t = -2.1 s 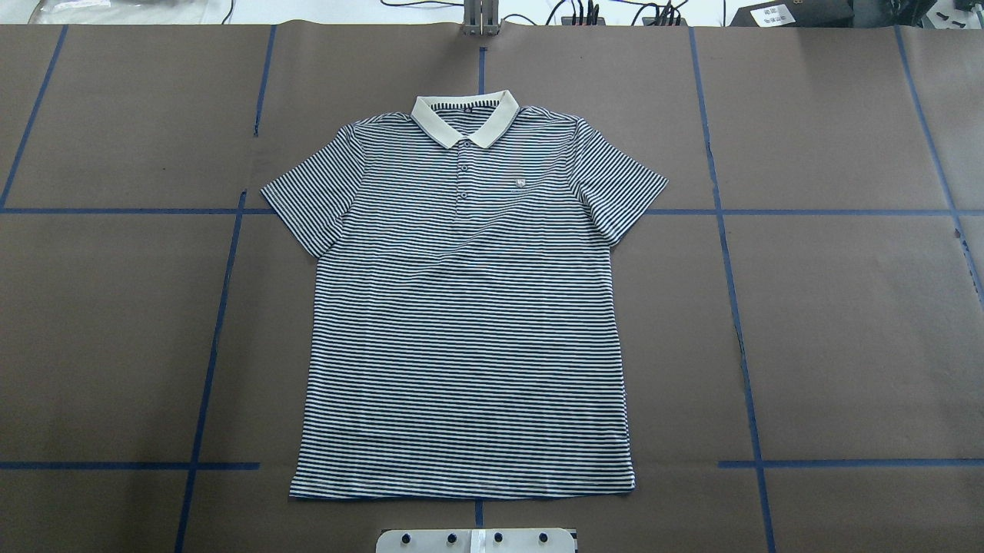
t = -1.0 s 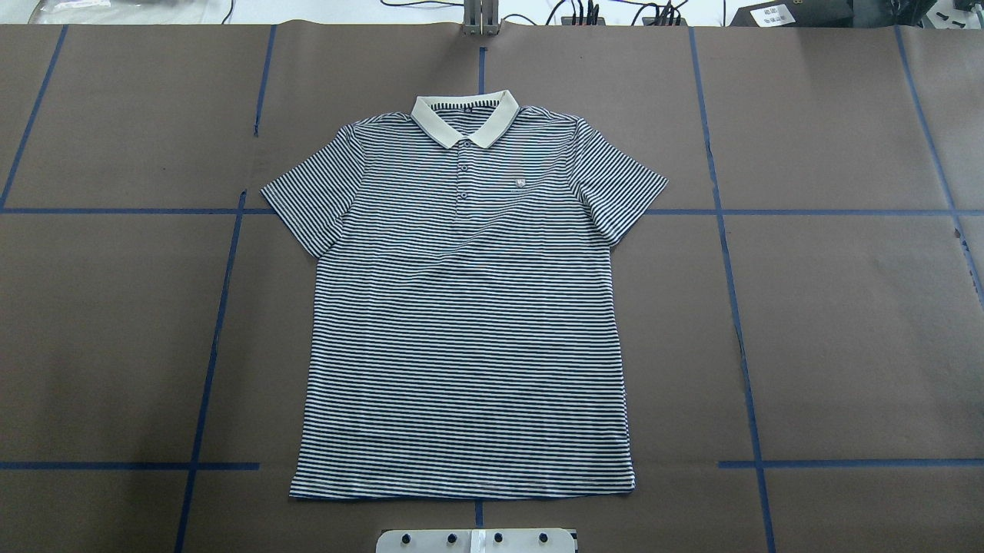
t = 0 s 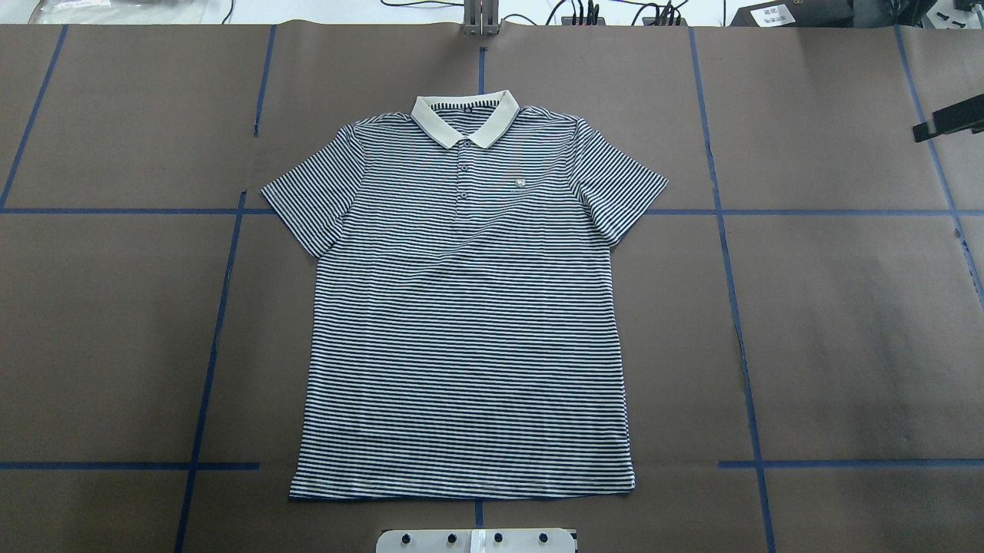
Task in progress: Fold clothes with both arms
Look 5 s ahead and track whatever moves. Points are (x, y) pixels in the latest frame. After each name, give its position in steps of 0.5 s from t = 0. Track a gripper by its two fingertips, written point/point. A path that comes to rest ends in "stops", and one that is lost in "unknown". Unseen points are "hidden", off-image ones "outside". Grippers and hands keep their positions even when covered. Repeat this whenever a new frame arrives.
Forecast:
robot's right gripper: (914, 137)/(965, 129) (712, 135)/(759, 138) (640, 149)/(673, 152) (642, 159)/(671, 162) (640, 170)/(669, 171) (642, 176)/(670, 177) (652, 176)/(652, 176) (631, 166)/(631, 166) (541, 160)/(541, 160) (512, 164)/(513, 164) (493, 152)/(532, 156)

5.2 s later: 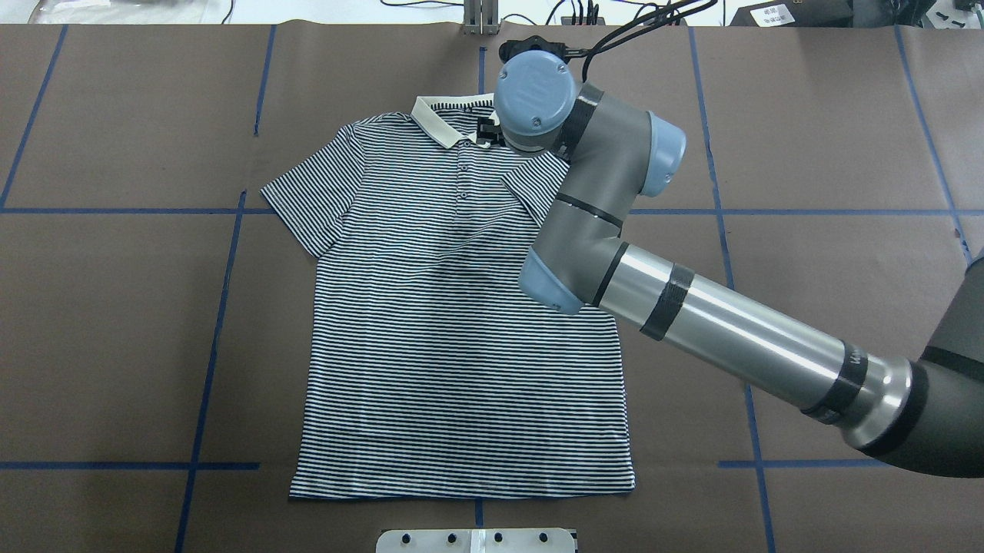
robot's left gripper: outside (83, 108)/(127, 125) (214, 158)/(250, 159) (253, 183)/(287, 182) (258, 180)/(289, 180) (261, 183)/(291, 183) (266, 186)/(288, 186) (286, 182)/(287, 182) (332, 175)/(333, 175) (386, 185)/(387, 185) (407, 187)/(408, 187)
robot's right gripper: (505, 141)/(558, 143) (633, 125)/(689, 116) (708, 127)/(760, 117) stops

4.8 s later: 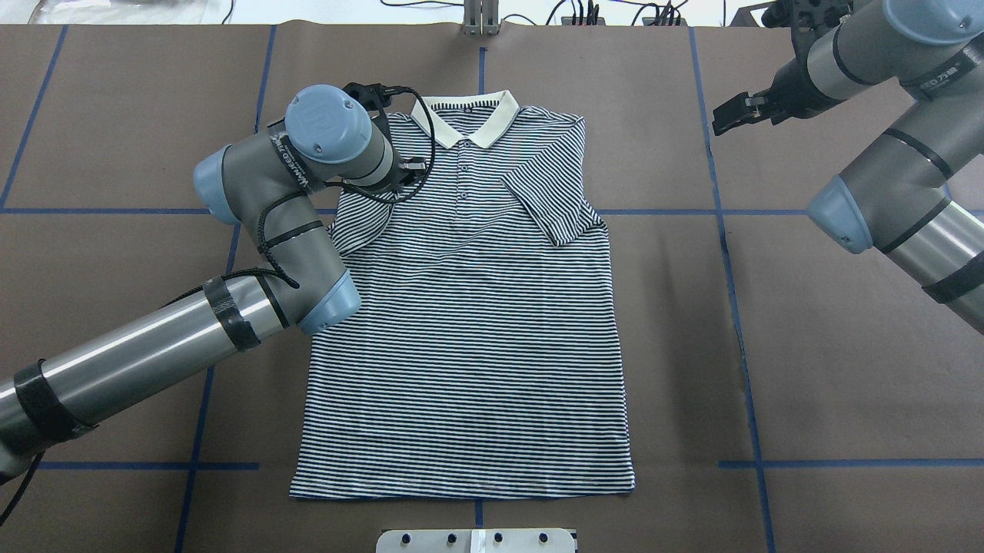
robot's left gripper: (399, 187)/(400, 187) (398, 188)/(421, 186) (360, 201)/(413, 200) (331, 254)/(386, 256) (314, 371)/(370, 368) (294, 460)/(342, 454) (294, 491)/(335, 484) (291, 492)/(331, 486) (289, 491)/(329, 485) (287, 492)/(325, 486) (308, 489)/(309, 489)
robot's right gripper: (715, 129)/(767, 119) (711, 129)/(763, 119) (651, 166)/(704, 166) (585, 300)/(642, 310) (564, 405)/(624, 420) (563, 420)/(624, 435) (563, 421)/(623, 435) (562, 423)/(623, 437) stops

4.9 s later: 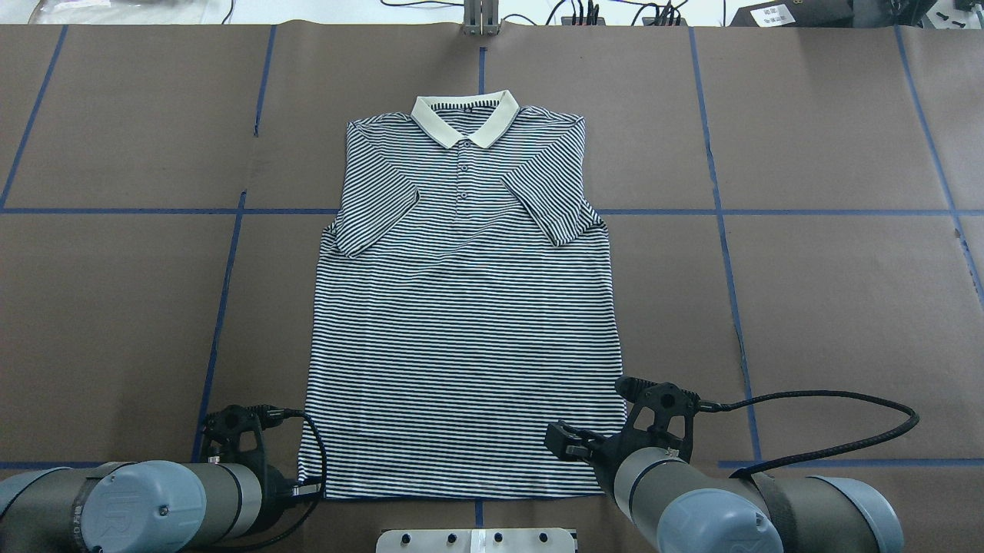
striped polo shirt: (464, 307) (464, 307) (464, 307) (465, 309) (466, 317) (467, 325) (476, 365) (471, 334) (468, 308) (467, 290) (466, 272)
robot's left gripper: (303, 490)/(313, 488) (312, 489)/(313, 489) (314, 490)/(315, 489) (314, 490)/(315, 490) (314, 490)/(315, 490) (310, 494)/(311, 494) (276, 532)/(278, 532) (288, 443)/(289, 443) (285, 303)/(287, 302) (301, 214)/(302, 214) (309, 180)/(310, 180)
robot's right gripper: (561, 428)/(621, 441) (572, 439)/(632, 453) (591, 469)/(642, 482) (602, 479)/(643, 488) (620, 483)/(625, 484) (627, 484)/(628, 484) (686, 498)/(688, 499) (671, 415)/(672, 415) (649, 265)/(650, 266) (609, 193)/(611, 194) (601, 174)/(602, 174)

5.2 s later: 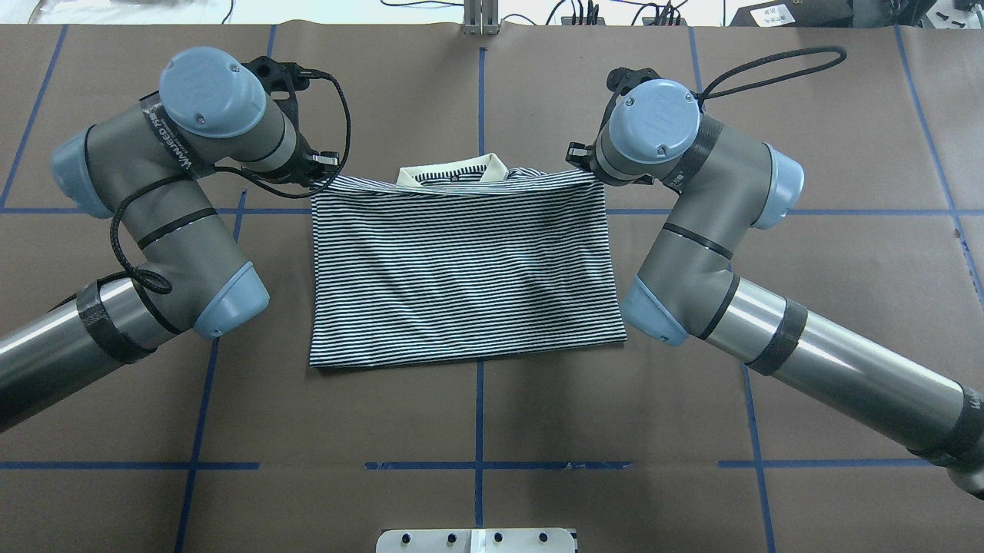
striped polo shirt: (466, 266) (466, 267) (466, 267) (466, 267) (466, 267) (466, 267) (466, 267) (455, 261) (416, 241) (378, 220) (347, 204)
robot's left gripper: (309, 181)/(310, 181) (309, 190)/(310, 190) (286, 192)/(326, 195) (267, 251)/(323, 255) (293, 332)/(332, 328) (307, 354)/(336, 351) (320, 358)/(329, 357) (302, 348)/(303, 348) (242, 258)/(242, 258) (229, 139)/(230, 139) (234, 95)/(237, 95)
robot's right gripper: (600, 174)/(601, 174) (598, 177)/(601, 178) (579, 166)/(626, 173) (594, 160)/(650, 164) stops

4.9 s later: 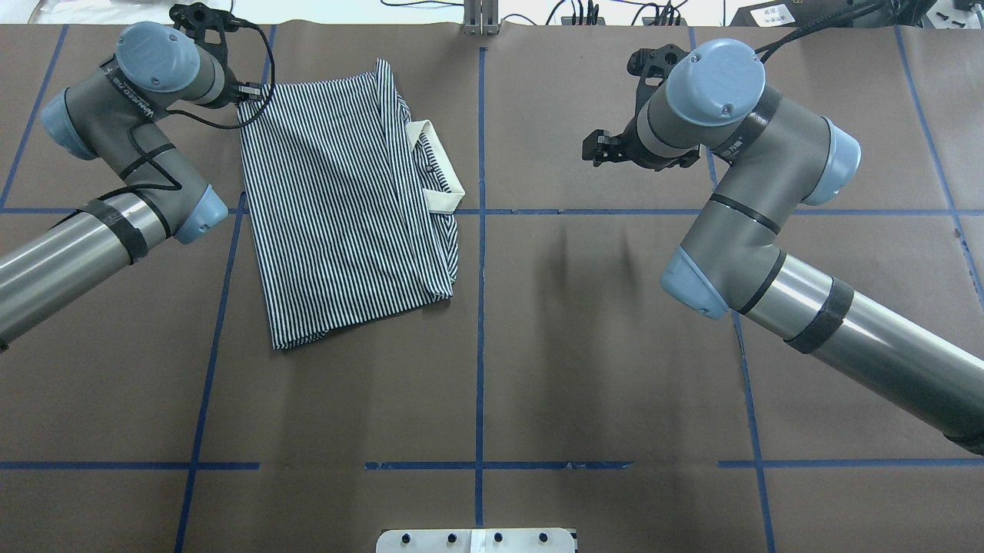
striped polo shirt: (347, 204) (347, 204) (346, 204) (346, 204) (346, 204) (346, 204) (363, 208) (429, 231) (461, 257) (472, 263) (475, 264)
robot's left gripper: (237, 97)/(238, 97) (204, 84)/(236, 92) (188, 81)/(239, 95) (188, 81)/(240, 95) (189, 83)/(241, 96) (190, 82)/(242, 96) (193, 81)/(245, 95) (196, 82)/(247, 96) (197, 84)/(248, 98) stops
robot's right gripper: (596, 161)/(652, 166) (551, 168)/(606, 180) (466, 170)/(504, 189) (433, 185)/(462, 201) (439, 188)/(466, 202) (449, 193)/(456, 197) (466, 193)/(468, 194) (538, 239)/(540, 240) (574, 284)/(576, 285) (585, 288)/(587, 289) (581, 286)/(598, 291)

